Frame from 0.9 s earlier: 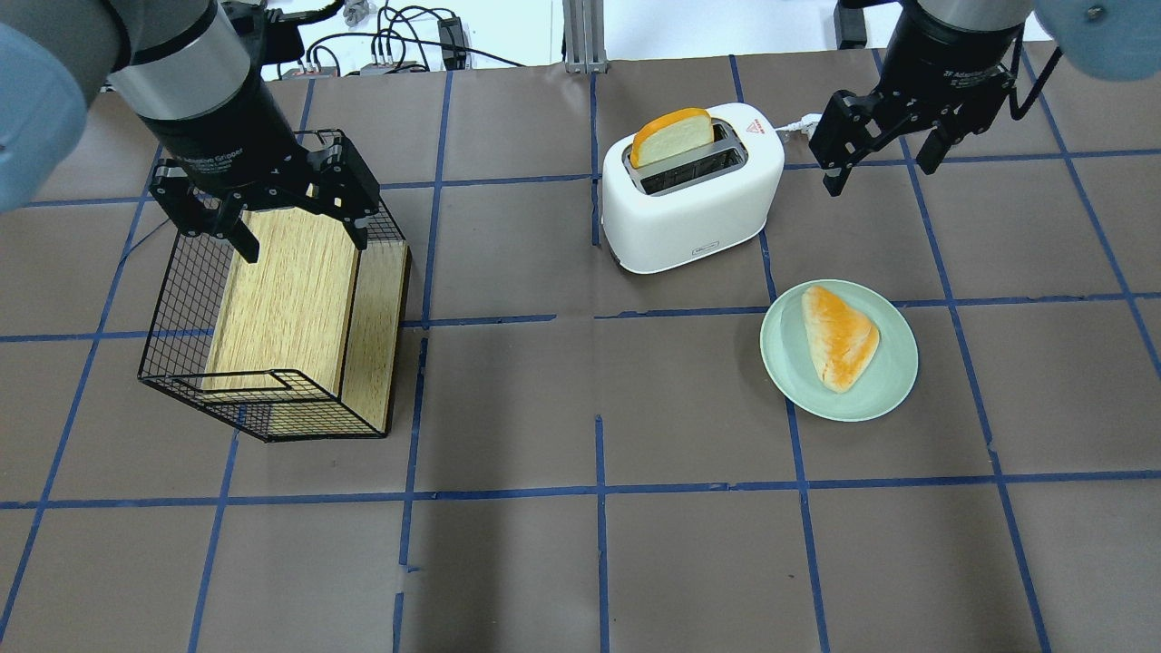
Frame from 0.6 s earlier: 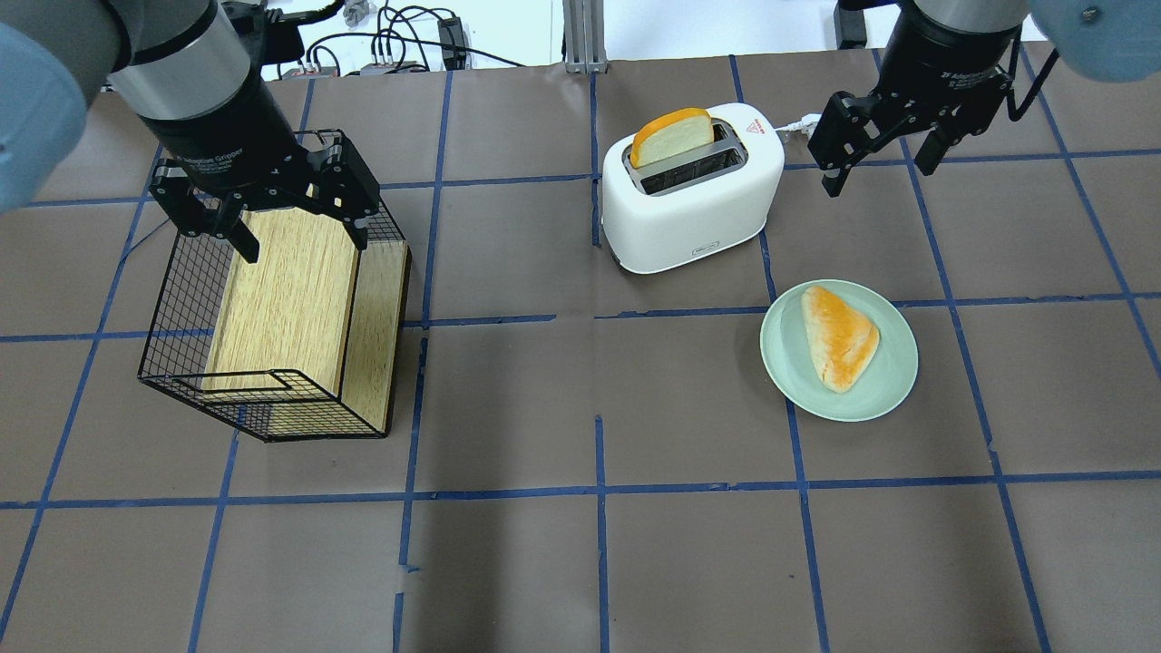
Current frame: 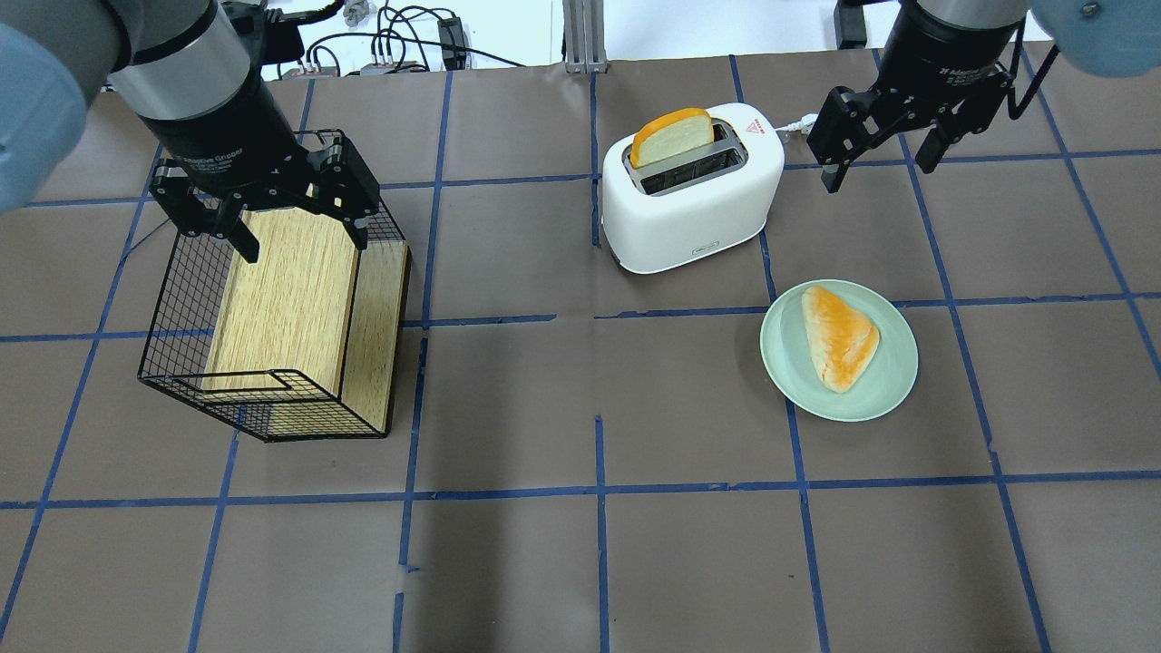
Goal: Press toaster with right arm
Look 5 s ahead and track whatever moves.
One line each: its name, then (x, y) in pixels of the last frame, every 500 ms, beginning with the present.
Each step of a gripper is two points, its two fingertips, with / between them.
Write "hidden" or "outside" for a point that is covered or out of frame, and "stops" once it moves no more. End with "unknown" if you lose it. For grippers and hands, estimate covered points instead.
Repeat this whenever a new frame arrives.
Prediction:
robot's right gripper: (832, 186)/(918, 168) (827, 182)/(910, 168) (848, 126)/(861, 126) (846, 93)/(846, 93) (808, 106)/(808, 106) (794, 115)/(794, 115) (789, 130)/(789, 130) (787, 136)/(787, 136) (783, 149)/(783, 149) (780, 158)/(781, 158) (788, 142)/(792, 143)

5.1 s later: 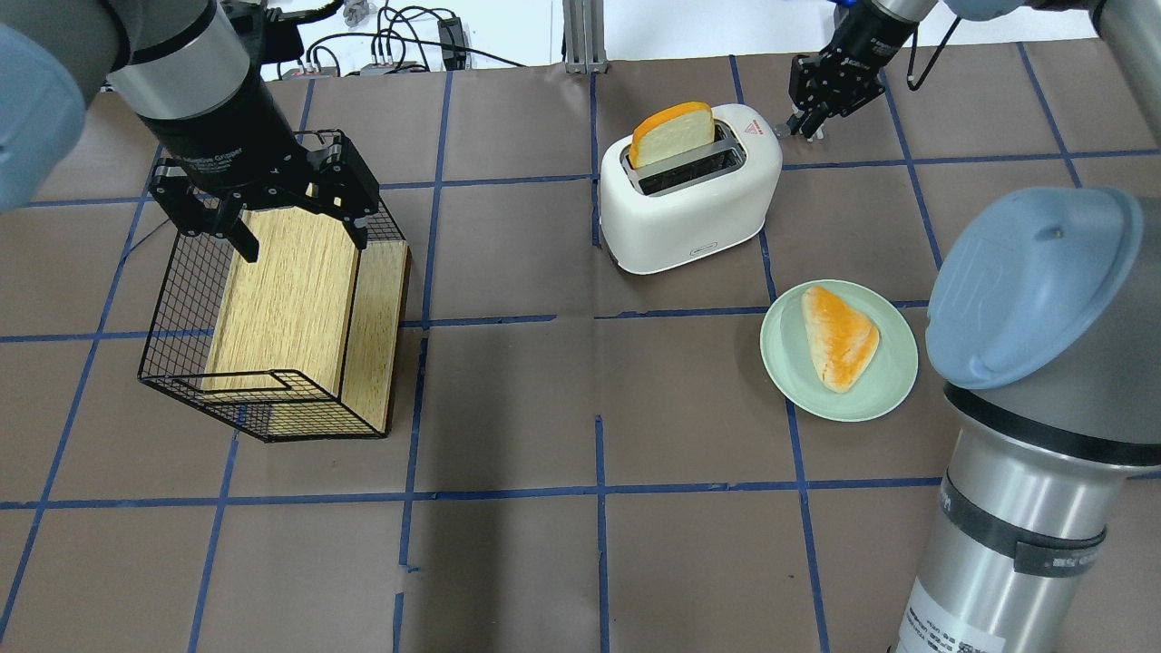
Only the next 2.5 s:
robot's right gripper: (791, 130)/(804, 132) (789, 69)/(846, 59) (803, 25)/(881, 7) (840, 80)/(930, 56) (838, 170)/(927, 144) (836, 203)/(925, 177)

